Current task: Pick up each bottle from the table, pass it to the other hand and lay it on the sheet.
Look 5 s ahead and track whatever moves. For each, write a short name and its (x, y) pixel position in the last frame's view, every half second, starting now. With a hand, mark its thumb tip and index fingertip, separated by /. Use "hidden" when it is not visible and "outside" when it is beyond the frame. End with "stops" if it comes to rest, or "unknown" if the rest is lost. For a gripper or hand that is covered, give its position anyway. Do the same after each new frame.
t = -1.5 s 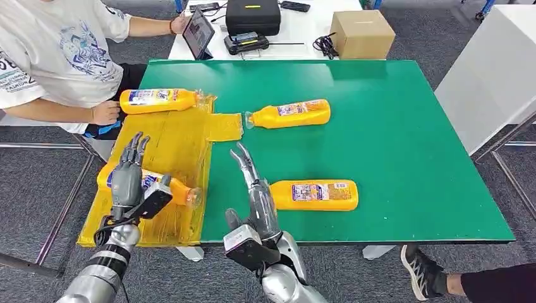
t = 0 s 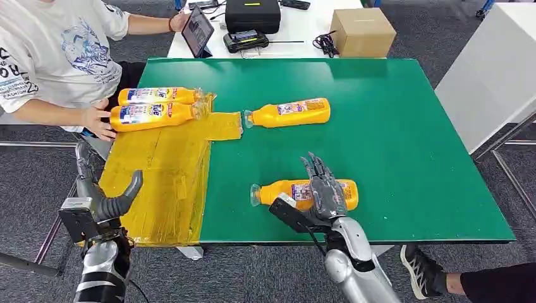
orange detergent bottle: (307, 195) (307, 192) (307, 189) (307, 185) (307, 184) (307, 184) (307, 183) (311, 176) (317, 167) (322, 158) (252, 182)
left robot hand: (138, 172)/(82, 142) (151, 173)/(100, 140) (163, 175)/(118, 138) (171, 173)/(128, 136) (174, 172)/(131, 135) (175, 172)/(132, 136) (176, 172)/(134, 136) (190, 182)/(157, 141) (208, 193)/(185, 148) (226, 204)/(214, 154) (234, 206)/(218, 153)
right robot hand: (285, 201)/(302, 157) (288, 202)/(299, 158) (292, 203)/(295, 159) (294, 203)/(292, 161) (298, 203)/(295, 162) (305, 203)/(302, 164) (315, 202)/(311, 167) (315, 198)/(321, 164) (314, 193)/(332, 160) (312, 187)/(343, 155) (259, 211)/(271, 169)
human hand on the left: (108, 100)/(115, 115) (112, 100)/(116, 112) (115, 100)/(117, 109) stops

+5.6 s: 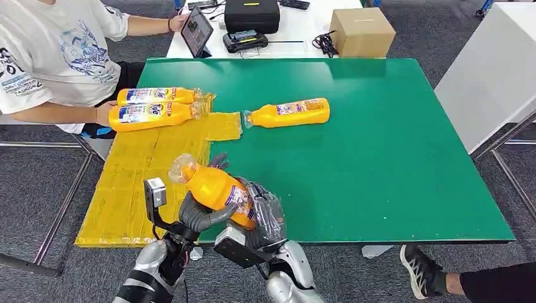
orange detergent bottle: (219, 193) (218, 194) (216, 195) (212, 195) (203, 186) (180, 171) (159, 157) (127, 154) (122, 170) (140, 182) (147, 184)
orange detergent bottle: (290, 114) (290, 114) (290, 114) (290, 114) (293, 119) (307, 163) (313, 185) stops
left robot hand: (235, 205)/(224, 154) (235, 206)/(225, 155) (233, 205)/(227, 159) (228, 202)/(223, 167) (218, 188)/(207, 161) (199, 170)/(183, 144) (178, 172)/(172, 133) (150, 178)/(156, 135) (146, 188)/(153, 152) (160, 198)/(166, 165) (169, 198)/(175, 171)
right robot hand: (232, 223)/(240, 178) (231, 225)/(238, 180) (229, 226)/(235, 182) (224, 225)/(229, 179) (218, 220)/(234, 168) (222, 206)/(251, 147) (238, 196)/(263, 133) (247, 193)/(266, 129) (246, 196)/(261, 132) (238, 196)/(251, 135) (229, 198)/(239, 137)
human hand on the left: (116, 101)/(116, 109) (116, 102)/(116, 109) (116, 100)/(117, 107) (143, 69)/(148, 68) (225, 96)/(225, 101) (269, 163)/(266, 179) (235, 97)/(239, 111) outside outside outside (118, 100)/(117, 109)

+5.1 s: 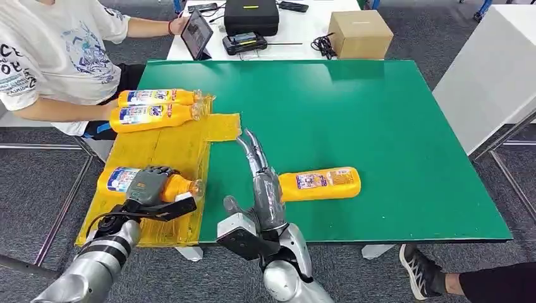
orange detergent bottle: (147, 184) (147, 184) (152, 185) (151, 180) (148, 157) (145, 138) stops
left robot hand: (170, 198)/(177, 172) (178, 197)/(179, 160) (181, 196)/(179, 157) (171, 183)/(165, 151) (143, 171)/(121, 140) (128, 165)/(89, 134) (158, 175)/(108, 145) (171, 174)/(121, 140) (178, 172)/(131, 136) (184, 170)/(139, 134) (188, 170)/(144, 134)
right robot hand: (228, 198)/(237, 138) (227, 198)/(234, 138) (226, 198)/(232, 139) (227, 197)/(235, 142) (245, 193)/(257, 146) (267, 187)/(281, 147) (296, 180)/(307, 139) (303, 194)/(302, 148) (317, 198)/(311, 157) (325, 201)/(315, 162) (327, 203)/(316, 164)
human hand on the left: (118, 100)/(117, 109) (118, 103)/(117, 110) (117, 95)/(117, 104) (99, 68)/(107, 83) (105, 100)/(108, 114) (109, 121)/(110, 133) (110, 103)/(113, 112) (116, 102)/(116, 110) stops

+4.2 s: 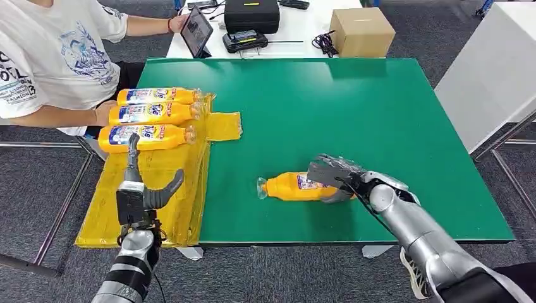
orange detergent bottle: (312, 186) (311, 186) (311, 186) (311, 186) (309, 185) (303, 179) (301, 173) (327, 160) (311, 164) (267, 177) (229, 188)
left robot hand: (181, 171)/(136, 135) (185, 170)/(141, 134) (190, 170)/(146, 134) (194, 169)/(151, 133) (199, 169)/(157, 134) (198, 174)/(159, 137) (197, 179)/(160, 142) (215, 188)/(191, 144) (229, 197)/(213, 148) (238, 206)/(228, 152) (245, 212)/(238, 156)
right robot hand: (323, 200)/(314, 161) (325, 202)/(316, 163) (327, 204)/(317, 164) (327, 206)/(316, 166) (315, 204)/(305, 165) (306, 200)/(302, 164) (300, 195)/(309, 159) (315, 182)/(346, 153) (302, 189)/(333, 156) (270, 208)/(286, 165) (242, 223)/(246, 173)

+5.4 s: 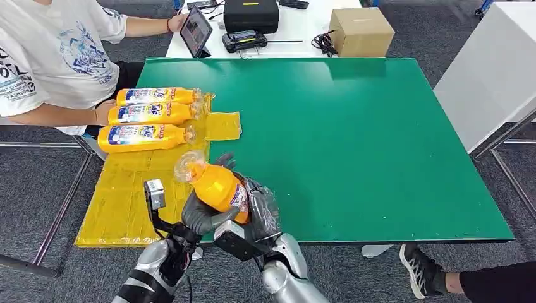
orange detergent bottle: (219, 189) (210, 194) (210, 189) (180, 166) (170, 158) (159, 167) (144, 179) (143, 178) (149, 179) stops
left robot hand: (238, 208)/(231, 155) (231, 201)/(223, 170) (231, 186)/(223, 164) (204, 167)/(189, 141) (184, 179)/(187, 135) (176, 186)/(184, 150) (165, 194)/(171, 165) (167, 194)/(168, 159) (176, 187)/(172, 151) (159, 168)/(152, 144) (116, 151)/(94, 130)
right robot hand: (229, 223)/(236, 173) (220, 224)/(224, 173) (216, 221)/(229, 170) (223, 203)/(249, 148) (241, 201)/(259, 131) (230, 201)/(259, 129) (210, 200)/(251, 132) (209, 201)/(247, 136) (207, 205)/(240, 141) (208, 204)/(241, 142) (212, 200)/(251, 141)
human hand on the left: (116, 101)/(116, 110) (116, 101)/(116, 110) (116, 101)/(116, 110) (116, 101)/(116, 110) (116, 101)/(116, 110) (116, 101)/(116, 110) (117, 81)/(120, 88) (142, 44)/(151, 48) (180, 38)/(192, 41) (183, 41)/(196, 44) (183, 42)/(195, 44)

